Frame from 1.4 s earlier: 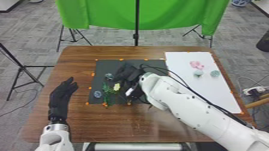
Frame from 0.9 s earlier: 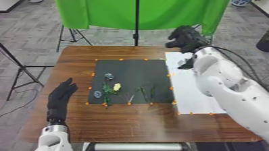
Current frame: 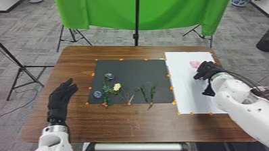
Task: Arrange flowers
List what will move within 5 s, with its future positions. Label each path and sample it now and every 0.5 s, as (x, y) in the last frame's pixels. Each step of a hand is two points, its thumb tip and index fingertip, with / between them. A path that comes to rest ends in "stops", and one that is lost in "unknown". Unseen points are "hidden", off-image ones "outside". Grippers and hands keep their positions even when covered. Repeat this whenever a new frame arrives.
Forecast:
right hand: (194, 78)/(198, 71) (171, 81)/(173, 75) (148, 85)/(149, 79) (129, 89)/(129, 82) (128, 88)/(129, 80) (142, 81)/(143, 72) (186, 75)/(190, 67) (210, 76)/(211, 71) (196, 73)/(195, 68) (171, 75)/(171, 69) (148, 83)/(149, 77)

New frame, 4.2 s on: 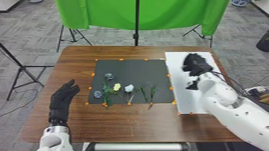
pink flower: hidden hidden (197, 65) (197, 65) hidden (197, 65) (191, 62) (172, 79) (163, 88) (160, 91) (160, 91)
left hand: (79, 89)/(74, 80) (79, 89)/(74, 80) (80, 89)/(74, 80) (80, 89)/(75, 80) (80, 89)/(75, 80) (80, 89)/(74, 80) (80, 89)/(75, 80) (81, 90)/(75, 80) (82, 90)/(77, 81) (84, 90)/(79, 81) (84, 89)/(79, 80)
right hand: (184, 70)/(184, 65) (161, 78)/(162, 72) (144, 83)/(146, 76) (150, 74)/(152, 65) (175, 65)/(180, 54) (192, 66)/(196, 59) (189, 64)/(191, 59) (171, 82)/(172, 75) (161, 90)/(165, 83) (159, 87)/(166, 80) (186, 67)/(181, 64)

